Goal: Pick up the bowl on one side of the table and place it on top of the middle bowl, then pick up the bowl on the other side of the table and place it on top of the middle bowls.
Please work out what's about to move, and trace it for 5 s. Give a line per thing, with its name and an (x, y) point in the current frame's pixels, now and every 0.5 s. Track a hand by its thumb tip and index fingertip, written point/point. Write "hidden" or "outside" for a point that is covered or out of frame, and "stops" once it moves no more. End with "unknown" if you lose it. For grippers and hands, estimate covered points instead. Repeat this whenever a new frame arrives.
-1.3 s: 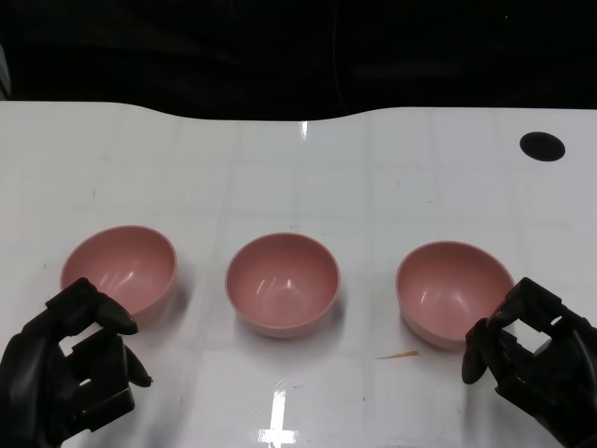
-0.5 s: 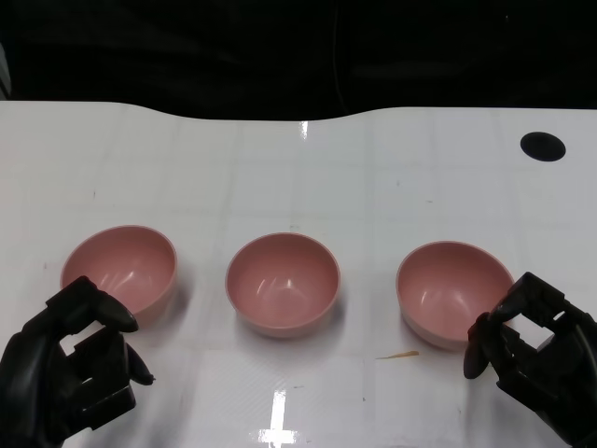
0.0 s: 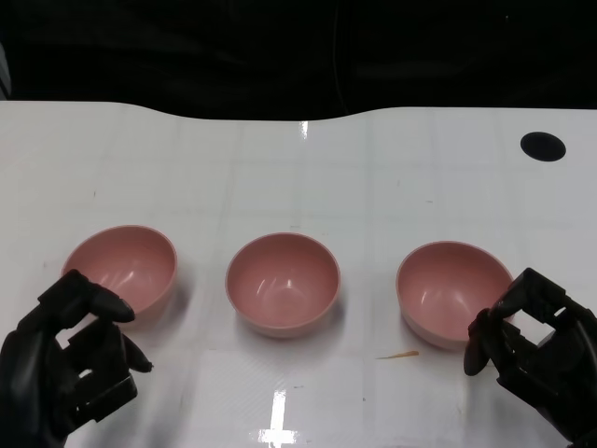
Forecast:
pink bowl: (119, 277) (119, 277) (119, 277) (119, 277) (119, 277) (104, 266) (110, 260) (117, 255) (125, 248) (156, 227) (197, 200)
hand on the left: (111, 321)/(133, 316) (129, 322)/(143, 288) (146, 322)/(153, 260) (162, 325)/(161, 240) (146, 328)/(145, 258) (121, 320)/(129, 268) (128, 309)/(130, 266) (135, 299)/(132, 265) (143, 294)/(138, 259) (172, 277)/(166, 238) (209, 256)/(205, 210)
hand on the right: (484, 311)/(492, 317) (485, 306)/(493, 312) (485, 301)/(494, 306) (485, 297)/(495, 301) (483, 296)/(493, 300) (479, 296)/(488, 301) (478, 297)/(488, 301) (478, 298)/(488, 302) stops

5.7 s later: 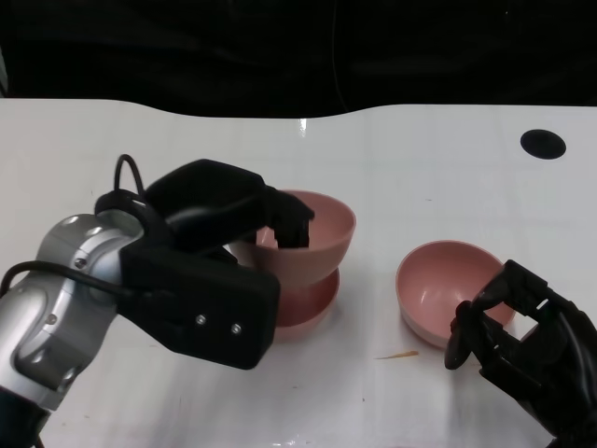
pink bowl: (292, 239) (289, 255) (280, 261) (287, 263) (284, 268) (284, 266) (285, 265) (276, 278) stops
hand on the left: (268, 282)/(294, 250) (262, 295)/(300, 279) (257, 299)/(297, 283) (258, 303)/(295, 282) (263, 315)/(288, 288) (264, 316)/(290, 288) (264, 316)/(291, 288) (289, 336)/(324, 261) (289, 333)/(321, 245) (228, 259)/(249, 216) (121, 293)/(145, 301)
hand on the right: (463, 304)/(472, 309) (462, 304)/(472, 309) (464, 304)/(474, 309) (463, 306)/(473, 311) (463, 307)/(472, 312) (463, 307)/(472, 312) (463, 307)/(472, 312) (463, 307)/(473, 312) (470, 307)/(479, 313) (451, 343)/(428, 290) (426, 383)/(412, 289)

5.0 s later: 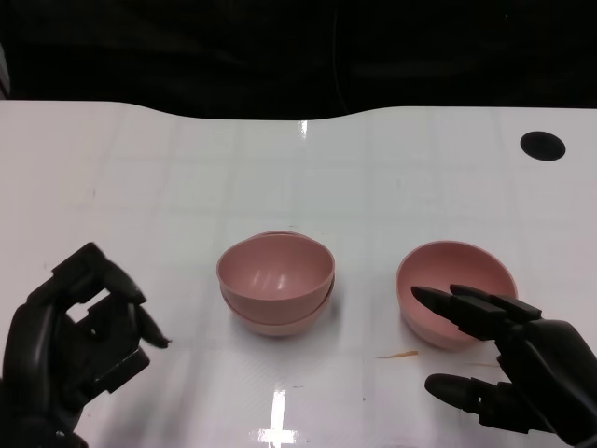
pink bowl: (455, 295) (457, 295) (459, 285) (465, 278) (470, 251) (454, 238) (418, 199) (328, 192) (273, 200) (283, 213) (283, 226)
hand on the left: (121, 293)/(145, 301) (114, 317)/(132, 317) (128, 327)/(144, 327) (132, 329)/(148, 328) (131, 327)/(147, 325) (133, 334)/(150, 331) (136, 333)/(153, 330) (144, 333)/(161, 330) (150, 331)/(168, 329) stops
hand on the right: (426, 383)/(412, 289) (414, 368)/(399, 279) (422, 335)/(409, 253) (435, 343)/(425, 263) (443, 313)/(430, 275) (429, 299)/(424, 273) (405, 269)/(399, 243) (338, 265)/(327, 241) (295, 273)/(281, 250) (301, 276)/(287, 254) (298, 285)/(284, 264)

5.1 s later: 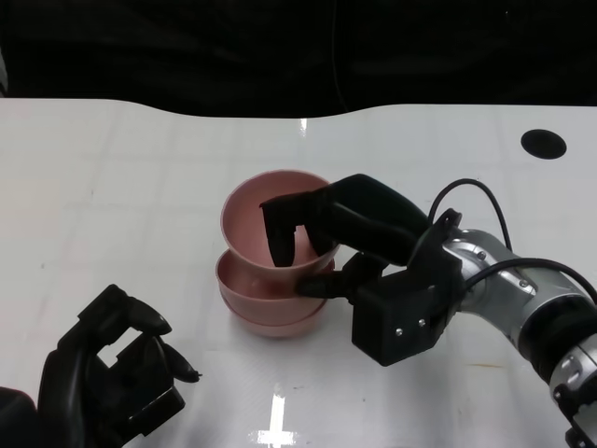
pink bowl: (276, 279) (276, 279) (276, 278) (275, 277) (275, 275) (275, 275) (275, 275) (275, 275) (276, 271) (277, 265) (277, 262)
pink bowl: (283, 229) (266, 242) (267, 248) (273, 248) (277, 249) (275, 252) stops
hand on the right: (297, 287)/(283, 266) (279, 303)/(266, 283) (279, 310)/(266, 290) (284, 309)/(272, 289) (287, 309)/(275, 288) (284, 314)/(272, 293) (285, 317)/(273, 297) (285, 320)/(273, 299) (285, 320)/(257, 276) (285, 319)/(238, 247) (290, 312)/(232, 226)

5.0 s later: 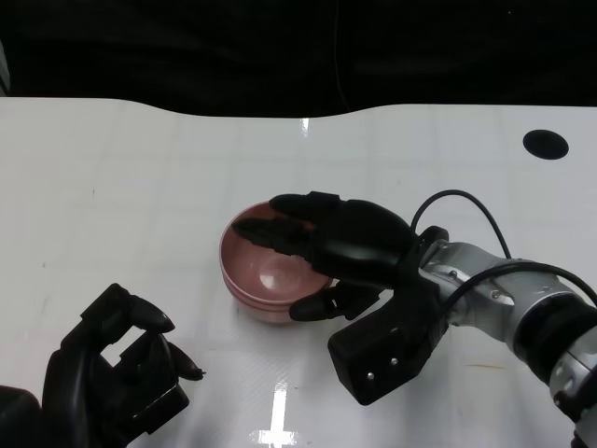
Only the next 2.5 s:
hand on the left: (155, 332)/(173, 329) (155, 332)/(174, 328) (149, 330)/(167, 326) (139, 329)/(157, 325) (132, 326)/(148, 324) (132, 327)/(148, 326)
hand on the right: (290, 312)/(232, 225) (324, 308)/(271, 200) (404, 316)/(379, 204) (466, 305)/(449, 261) (471, 322)/(478, 330) (477, 321)/(486, 327)

